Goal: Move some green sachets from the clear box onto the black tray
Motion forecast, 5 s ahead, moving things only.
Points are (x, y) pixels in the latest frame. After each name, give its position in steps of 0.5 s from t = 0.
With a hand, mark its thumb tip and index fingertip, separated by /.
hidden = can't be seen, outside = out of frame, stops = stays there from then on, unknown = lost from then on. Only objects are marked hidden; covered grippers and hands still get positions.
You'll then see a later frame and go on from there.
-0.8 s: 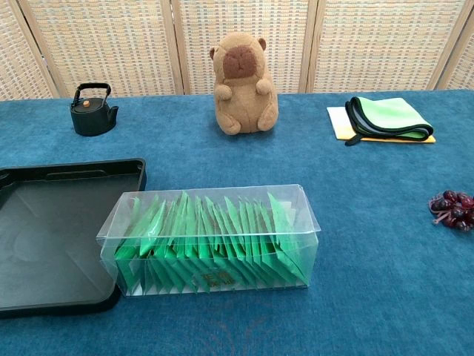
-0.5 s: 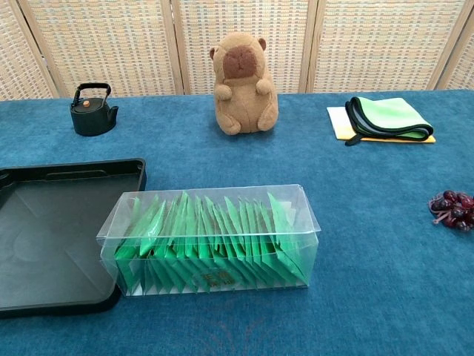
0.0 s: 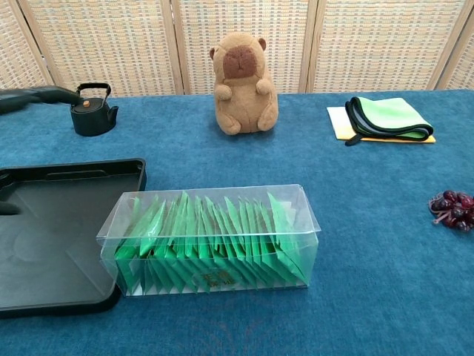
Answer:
clear plastic box with hinged lid: (210, 240) (210, 240) (210, 240) (213, 235) (214, 216) (215, 209) (215, 214) stops
small bunch of green sachets: (144, 242) (144, 242) (144, 242) (147, 236) (148, 231) (147, 231) (147, 231) (147, 231) (150, 233) (155, 234) (157, 236)
five-fingered robot hand: (20, 211)/(83, 101) (122, 241)/(207, 137) (152, 244)/(228, 146) (167, 212)/(231, 121) (172, 155)/(217, 75) (167, 133)/(201, 66) (157, 147)/(190, 92) (148, 189)/(187, 158) (147, 209)/(182, 184) (150, 218)/(182, 196) (150, 222)/(179, 205)

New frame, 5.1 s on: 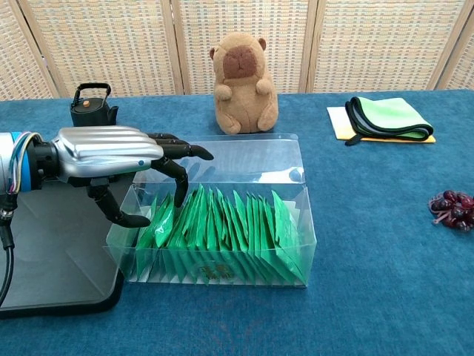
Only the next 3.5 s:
small bunch of green sachets: (156, 236) (153, 237) (156, 233) (163, 193) (158, 159) (111, 133) (42, 159) (32, 211)
five-fingered robot hand: (150, 222)/(178, 207) (149, 220)/(156, 214) (146, 217)/(152, 211) (139, 174)/(147, 166) (126, 139)/(132, 128) (74, 112)/(79, 101) outside outside

